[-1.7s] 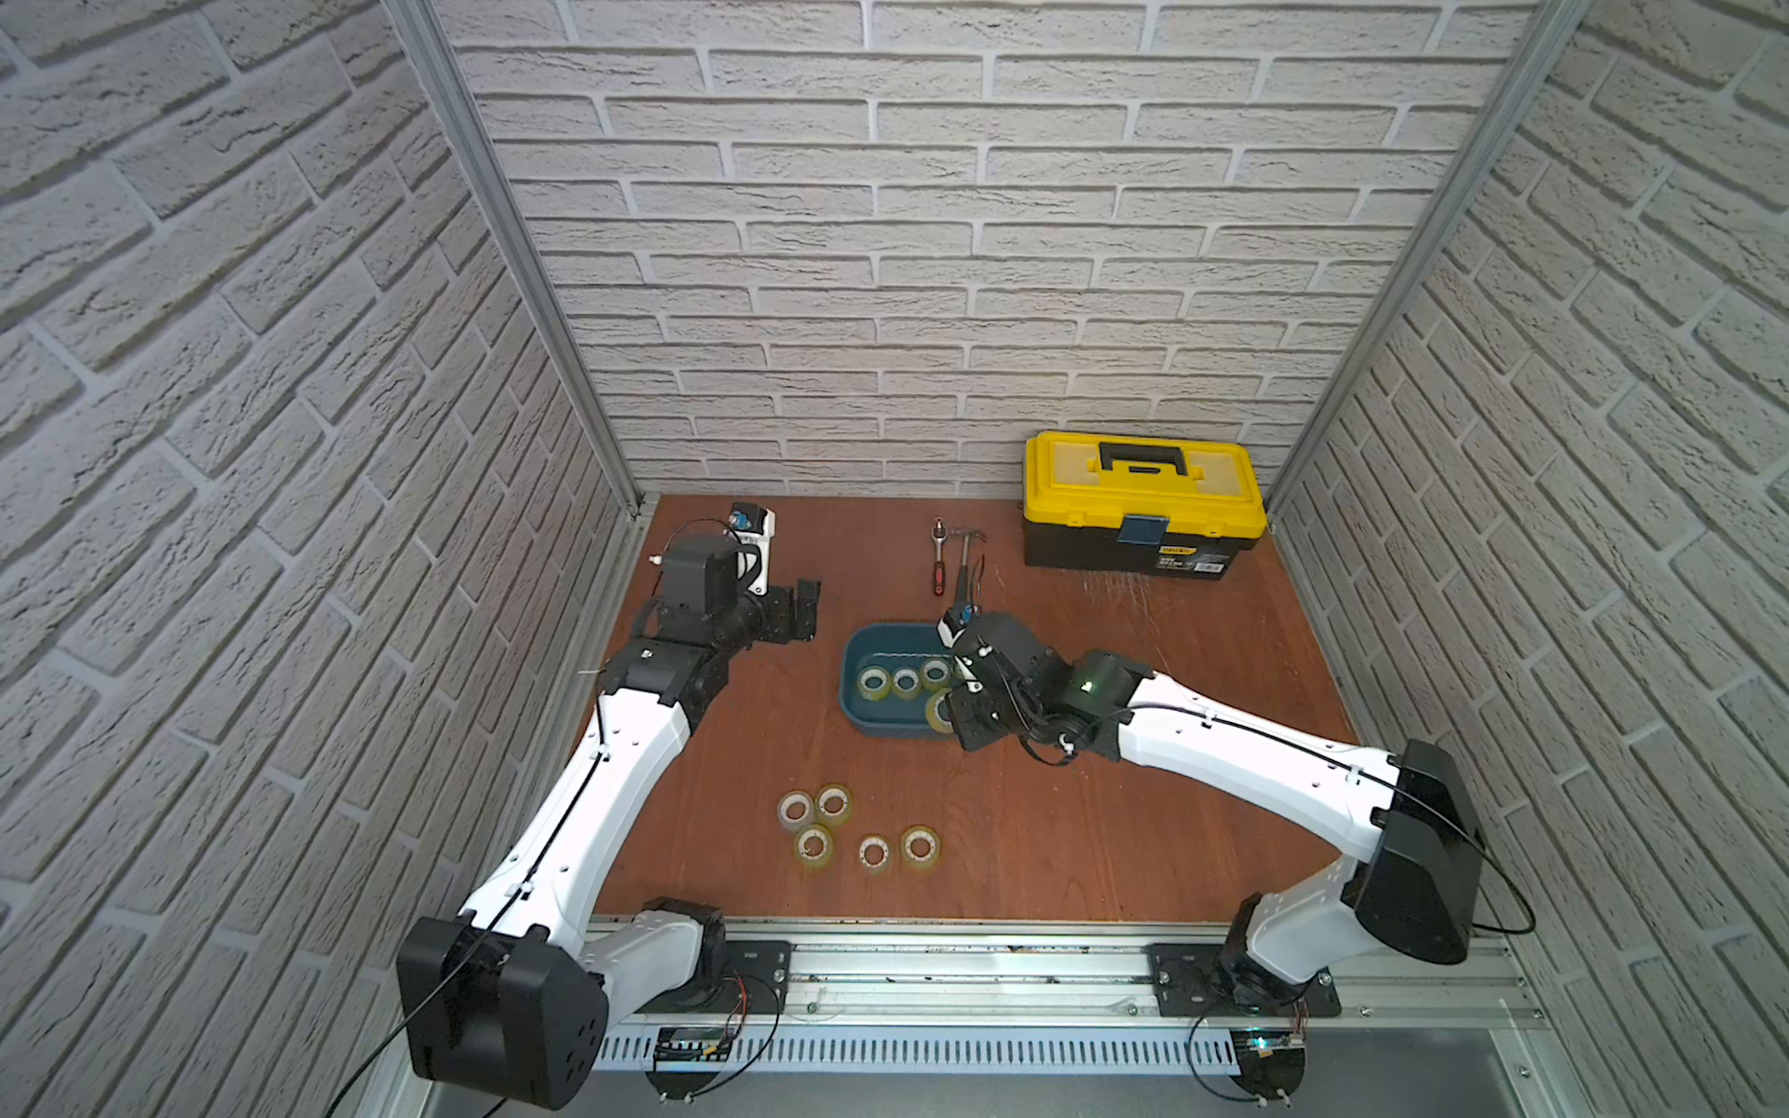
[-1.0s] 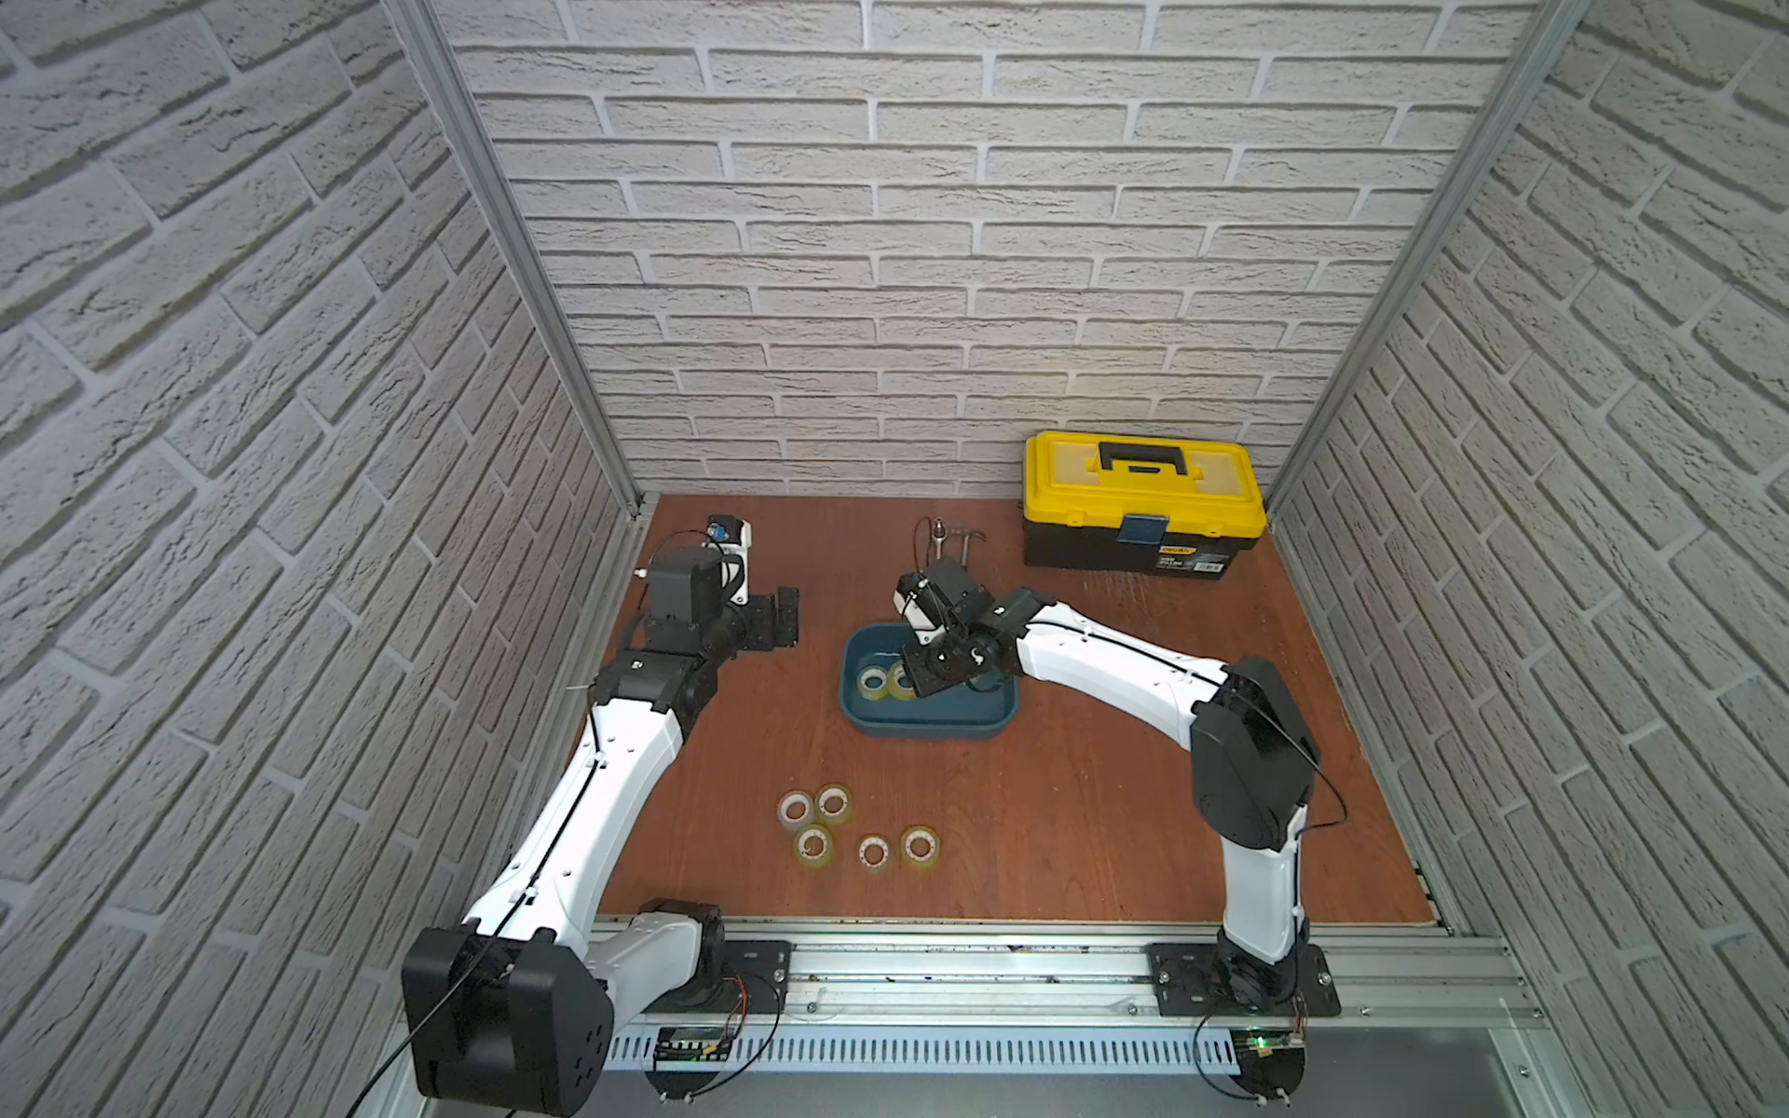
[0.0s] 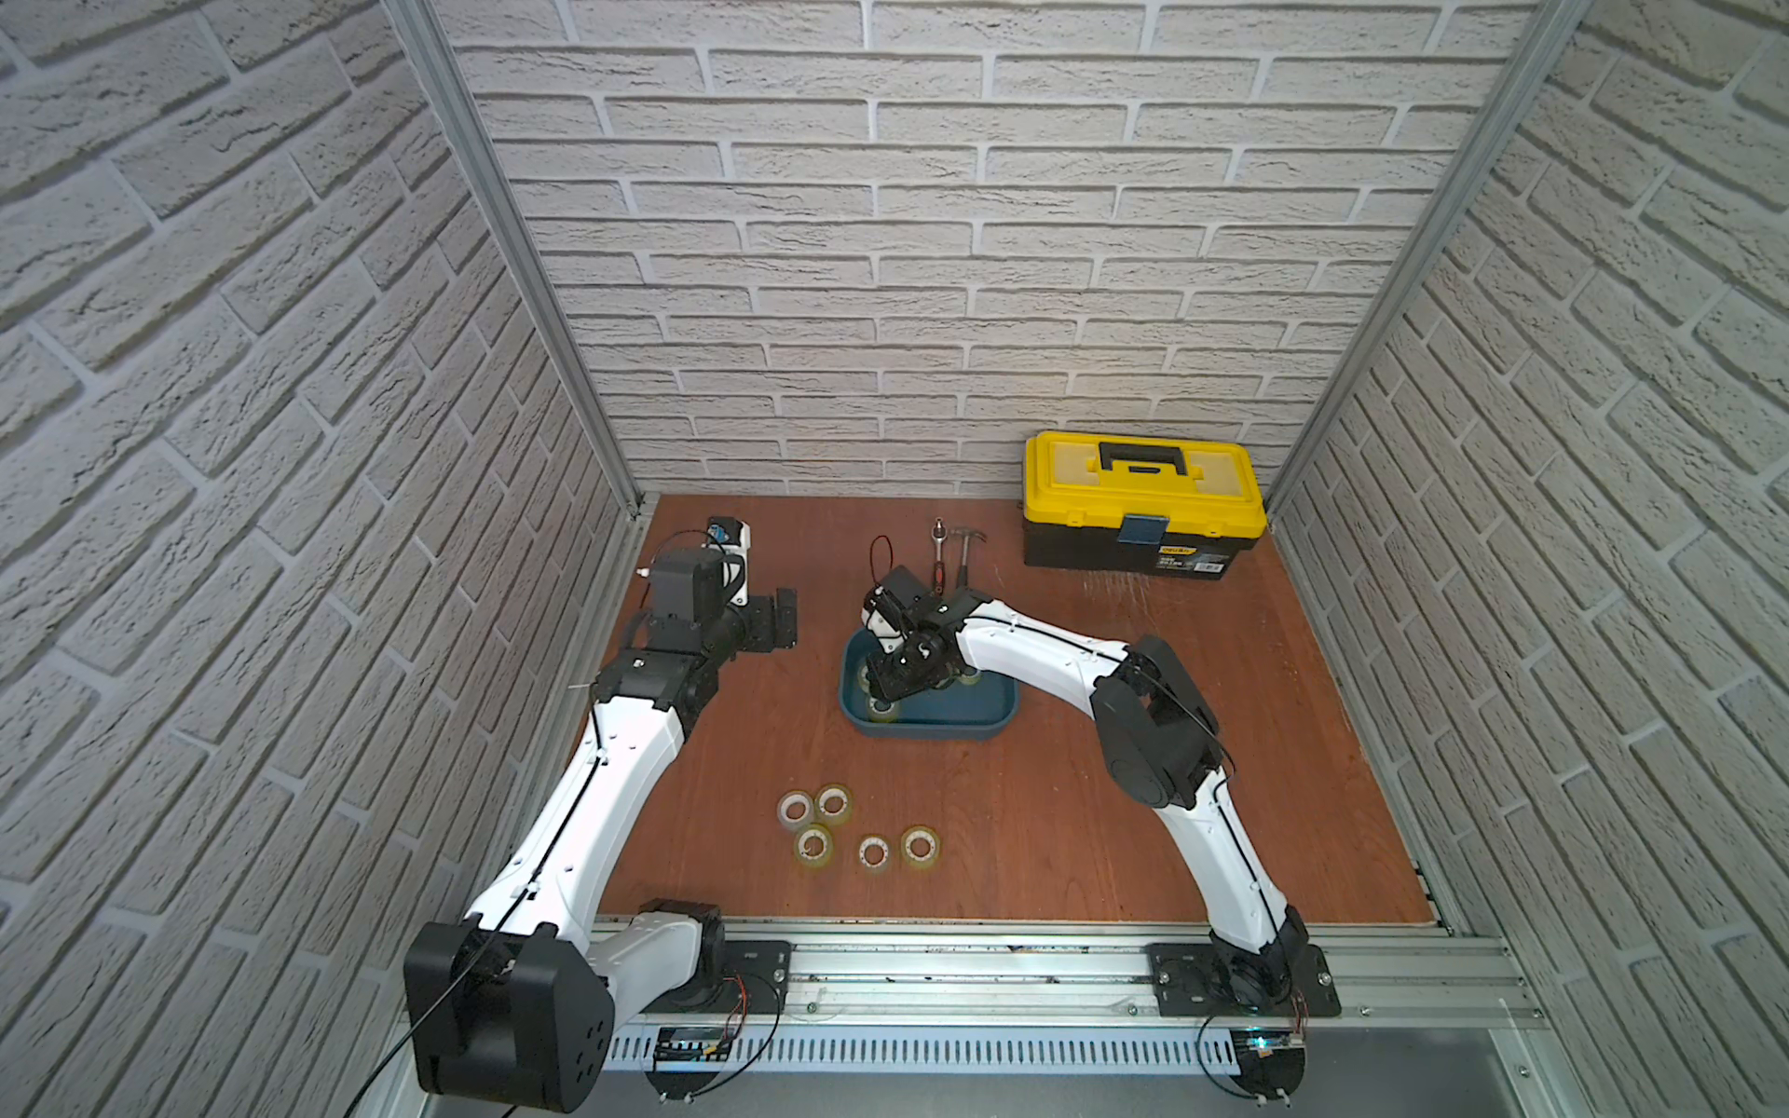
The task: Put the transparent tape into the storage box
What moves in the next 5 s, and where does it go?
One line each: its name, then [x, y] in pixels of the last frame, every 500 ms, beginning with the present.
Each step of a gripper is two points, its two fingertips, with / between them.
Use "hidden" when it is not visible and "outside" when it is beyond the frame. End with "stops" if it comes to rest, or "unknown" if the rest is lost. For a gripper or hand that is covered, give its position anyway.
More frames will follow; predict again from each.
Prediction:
transparent tape roll: [920, 847] [920, 847] [920, 847] [920, 847] [920, 847] [920, 847] [920, 847] [920, 847] [914, 805] [910, 753] [917, 704]
robot's left gripper: [722, 597]/[792, 594] [731, 597]/[800, 595] [775, 609]/[840, 613] [785, 626]/[847, 626] [776, 629]/[836, 622] [772, 626]/[833, 619] [767, 621]/[829, 614] [765, 619]/[827, 612] [762, 614]/[825, 607] [741, 603]/[808, 598] [732, 598]/[802, 594]
robot's right gripper: [873, 692]/[896, 684] [890, 686]/[917, 675] [956, 719]/[986, 706] [963, 791]/[993, 777] [945, 814]/[975, 799] [938, 827]/[970, 811] [935, 840]/[967, 824] [915, 847]/[944, 831] [935, 844]/[942, 840] [917, 716]/[925, 712] [933, 707]/[940, 704]

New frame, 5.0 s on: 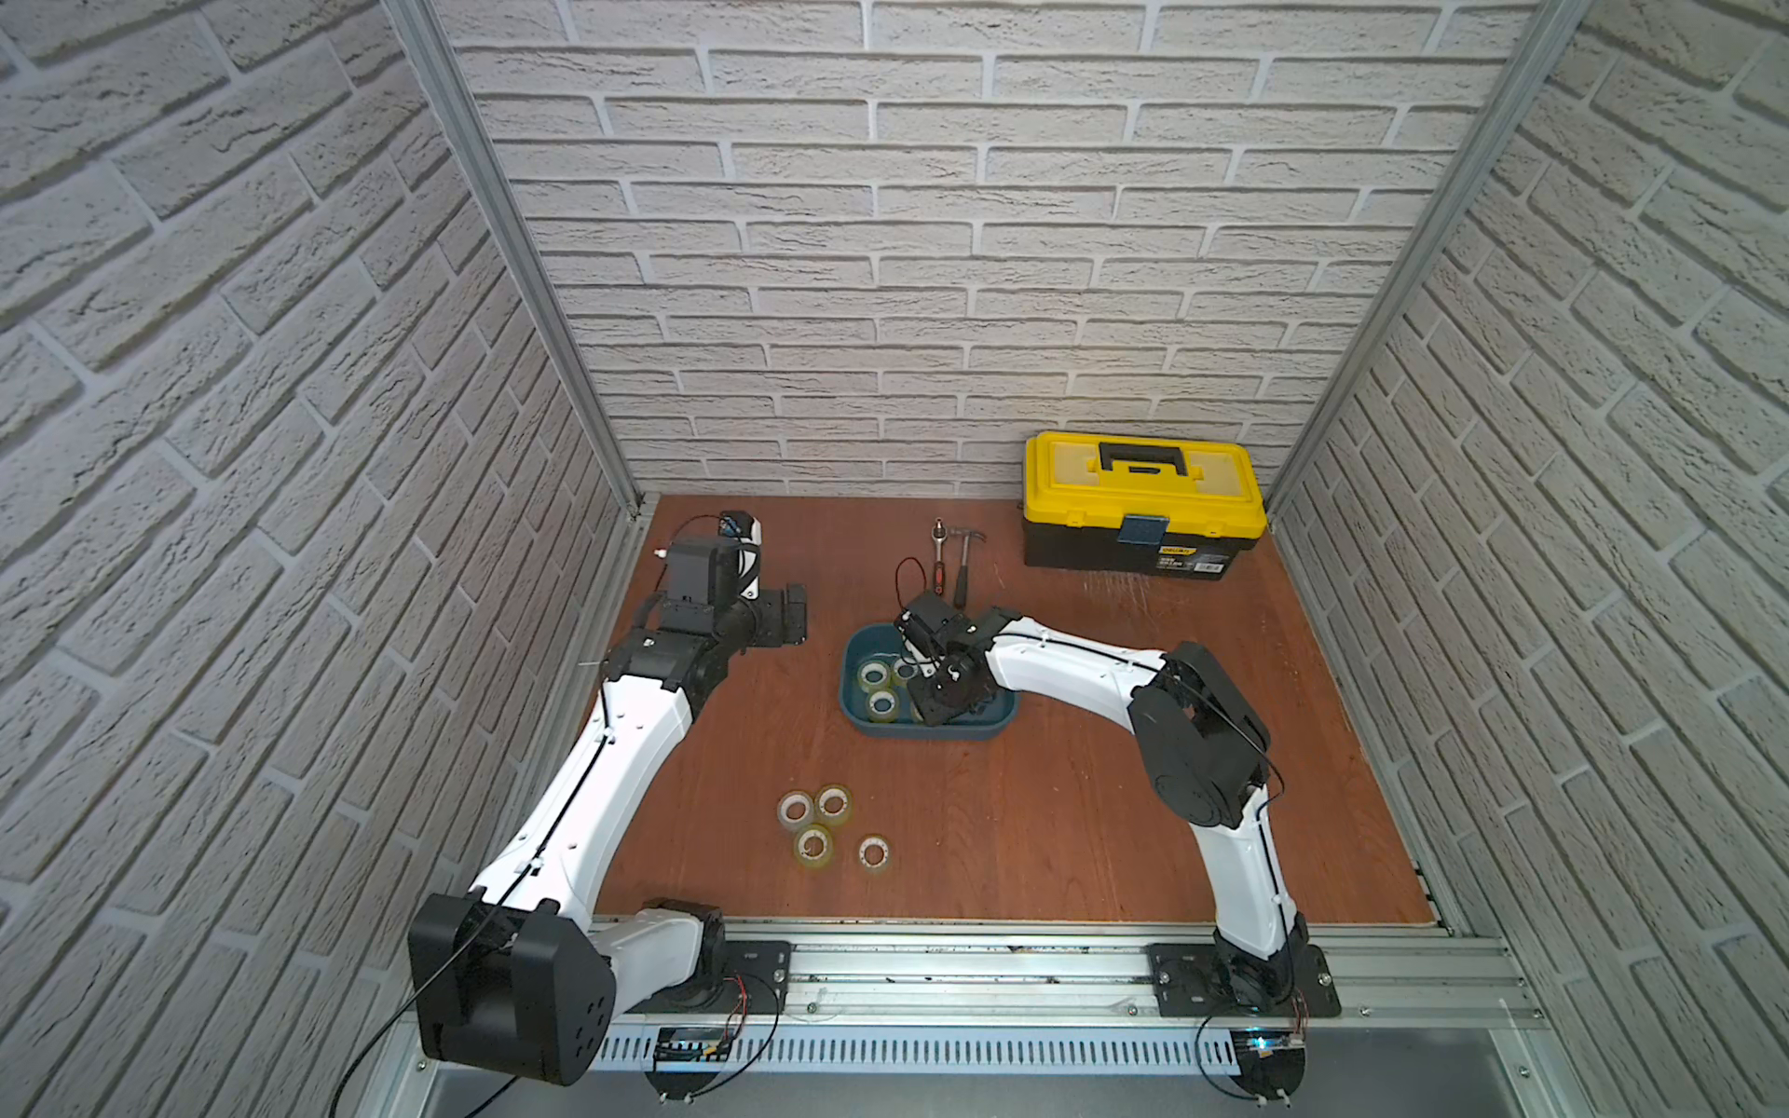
transparent tape roll: [872, 852] [872, 852] [872, 852] [872, 852] [872, 852] [872, 852] [878, 851] [893, 771] [930, 712] [950, 713] hidden
robot's left gripper: [732, 598]/[802, 594] [732, 599]/[802, 594] [712, 632]/[783, 620] [700, 655]/[769, 638] [695, 657]/[764, 638] [681, 653]/[751, 632] [682, 653]/[751, 632] [690, 655]/[759, 635] [713, 658]/[783, 645] [713, 657]/[782, 645] [667, 661]/[731, 632]
robot's right gripper: [933, 707]/[940, 704] [907, 704]/[938, 689] [913, 686]/[946, 672] [894, 796]/[926, 779] [885, 827]/[917, 808] [874, 851]/[903, 833] [877, 840]/[888, 833] [894, 783]/[901, 779] [945, 687]/[952, 685] [927, 700]/[965, 686] [904, 743]/[933, 730]

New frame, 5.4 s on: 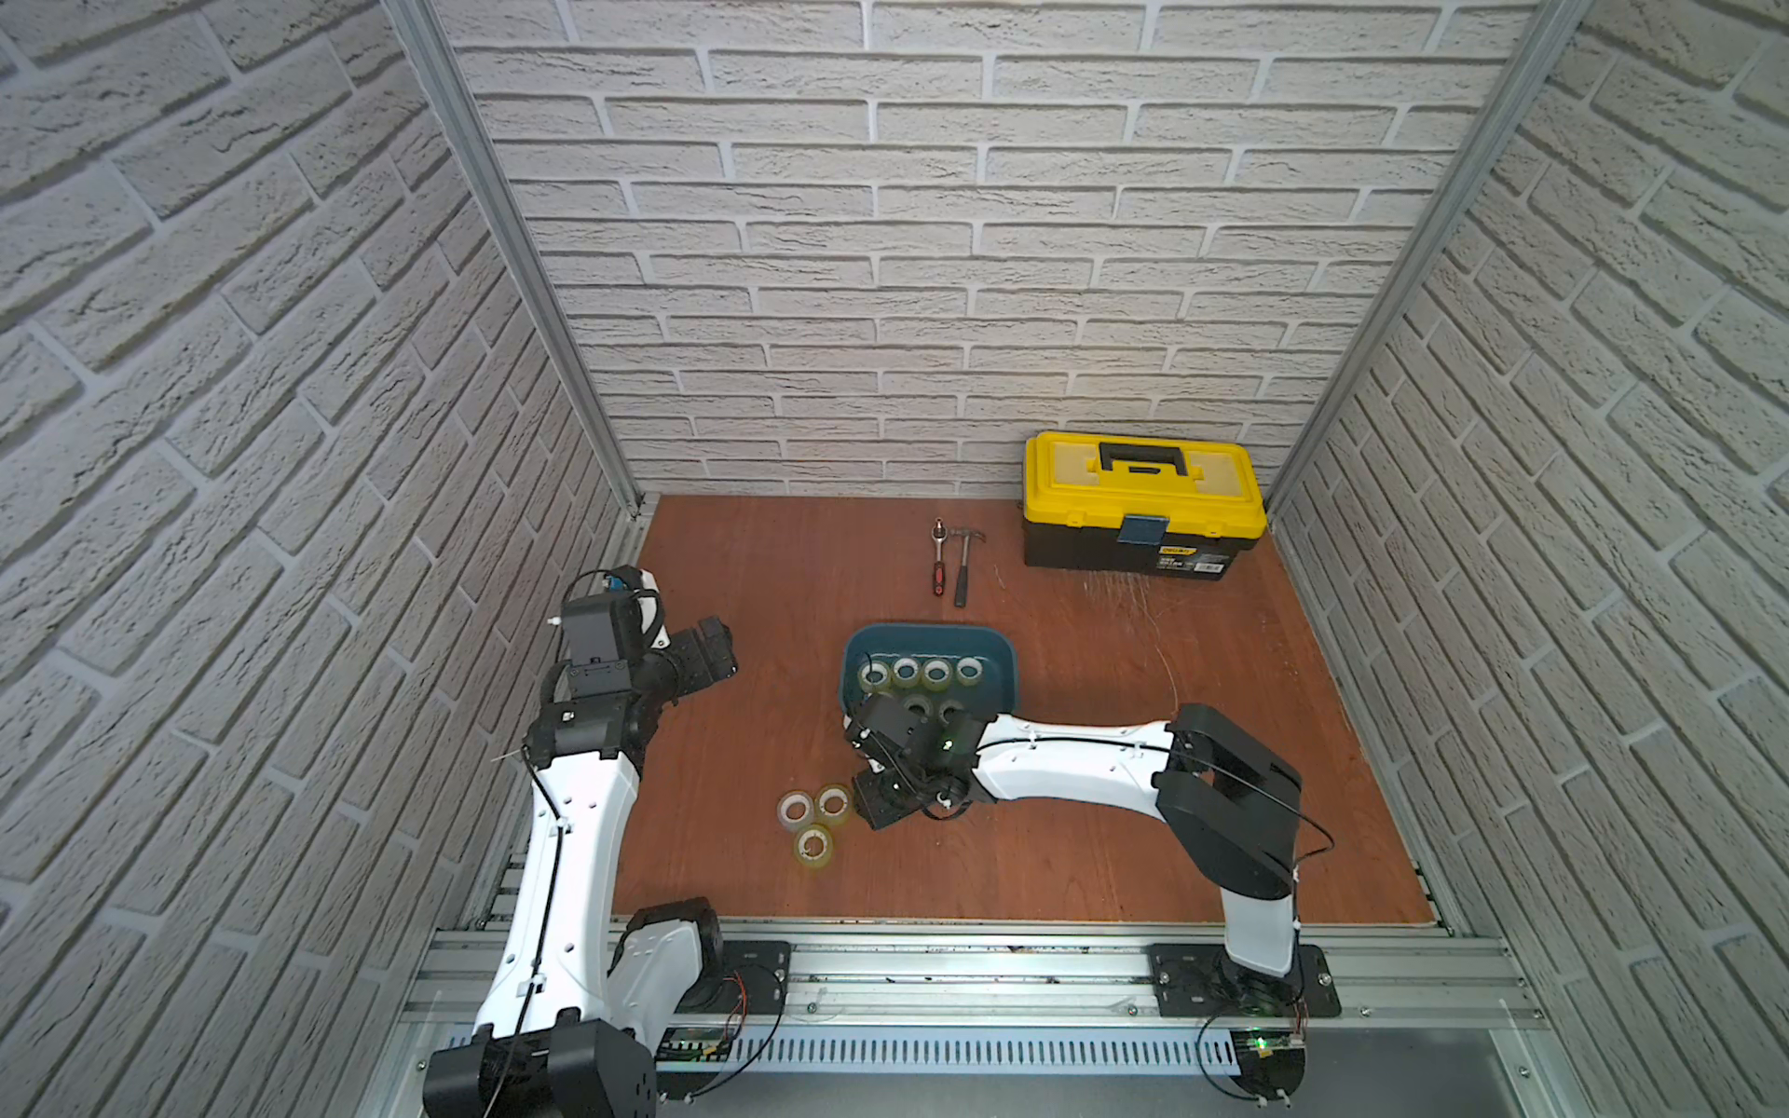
transparent tape roll: [833, 805] [838, 807] [843, 810] [861, 775] [883, 731] [900, 696] stops
robot's left gripper: [664, 661]/[727, 630] [679, 661]/[740, 631] [684, 660]/[744, 630] [718, 664]/[784, 646] [722, 665]/[789, 652] [720, 665]/[788, 653] [719, 665]/[788, 653] [717, 667]/[786, 654] [711, 664]/[781, 652] [712, 665]/[782, 653] [685, 670]/[747, 642]
robot's right gripper: [858, 805]/[881, 794] [827, 810]/[854, 797] [846, 802]/[854, 797] [865, 744]/[874, 739] [911, 675]/[919, 672] [905, 692]/[913, 689] [904, 695]/[912, 692] [904, 688]/[912, 685] [908, 682]/[916, 679] [913, 674]/[938, 666] [906, 716]/[930, 707]

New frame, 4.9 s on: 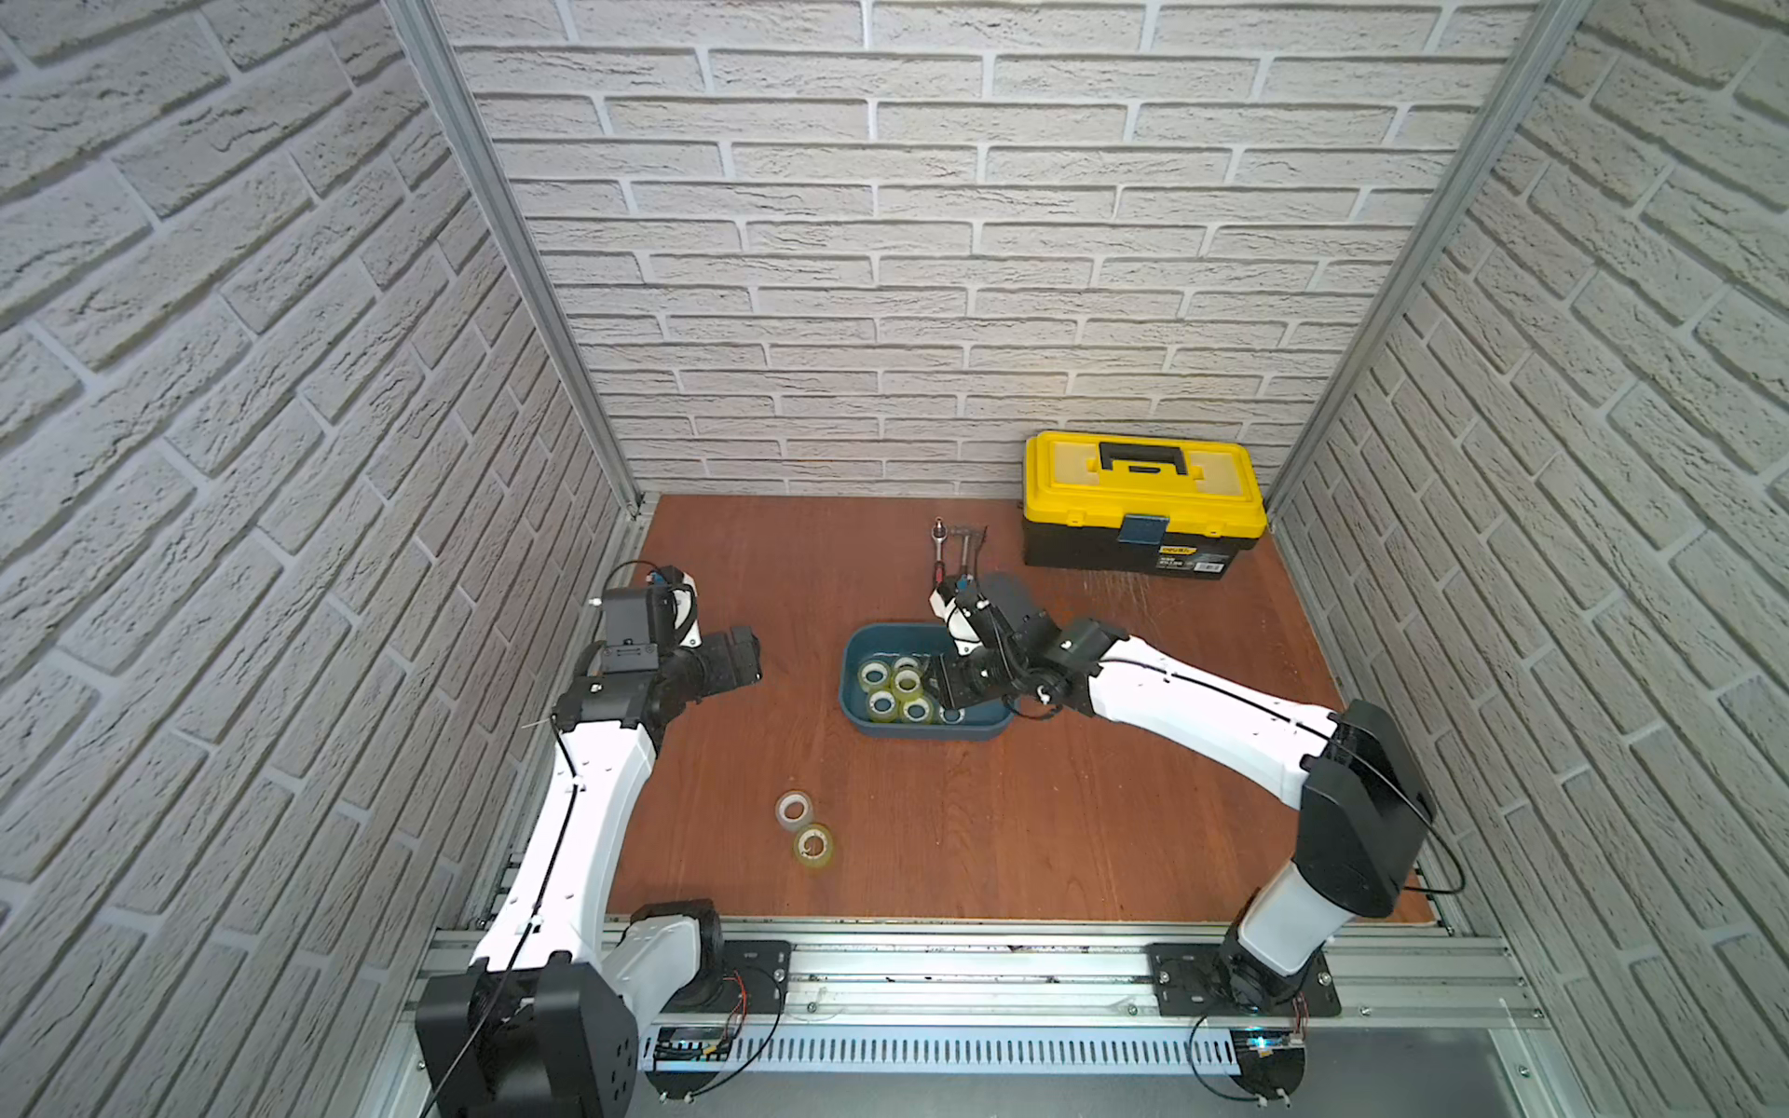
transparent tape roll: [813, 844] [813, 844] [820, 846] [849, 813] [909, 728] [944, 680] [942, 685] hidden [942, 685] stops
robot's left gripper: [693, 667]/[757, 643] [679, 665]/[742, 636] [679, 665]/[742, 636] [692, 665]/[759, 642] [690, 659]/[760, 640] [691, 659]/[762, 641] [689, 657]/[760, 640] [665, 659]/[734, 634] [641, 659]/[711, 629] stops
robot's right gripper: [922, 685]/[947, 678] [828, 837]/[853, 821] [803, 850]/[827, 834] [851, 812]/[858, 807] [953, 666]/[961, 663] [946, 671]/[958, 668] [942, 669]/[978, 661] [860, 785]/[894, 770] [808, 793]/[838, 779] [785, 813]/[812, 798] [806, 795]/[813, 791]

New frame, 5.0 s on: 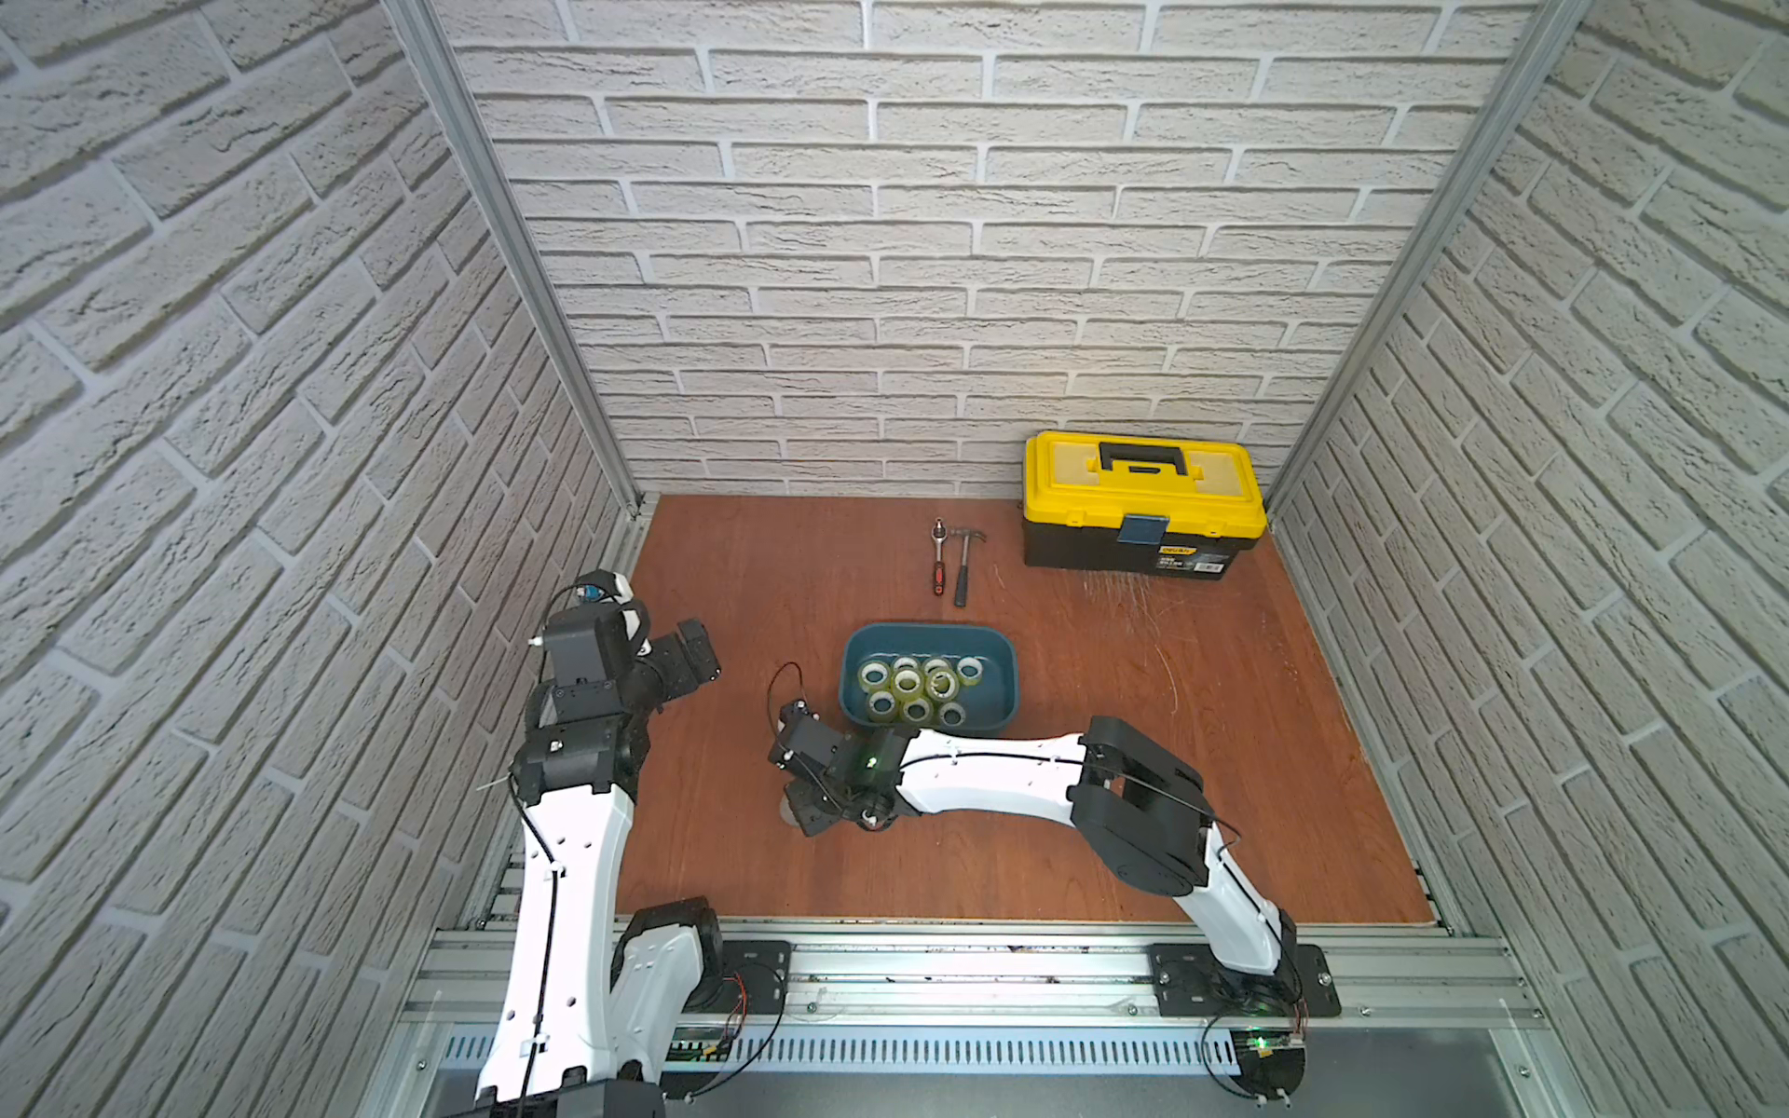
transparent tape roll: [797, 808] [875, 646] [877, 658] stops
robot's left gripper: [634, 662]/[702, 628] [659, 661]/[724, 630] [666, 660]/[731, 631] [669, 659]/[734, 630] [686, 639]/[758, 625] [663, 677]/[734, 665] [653, 679]/[722, 664] [663, 656]/[729, 646] stops
robot's right gripper: [806, 795]/[813, 791] [883, 640]/[890, 638] [884, 657]/[890, 656] [860, 668]/[896, 660] [909, 604]/[976, 583] [1081, 662]/[1149, 645] [1118, 634]/[1187, 625] [1144, 646]/[1214, 645] stops

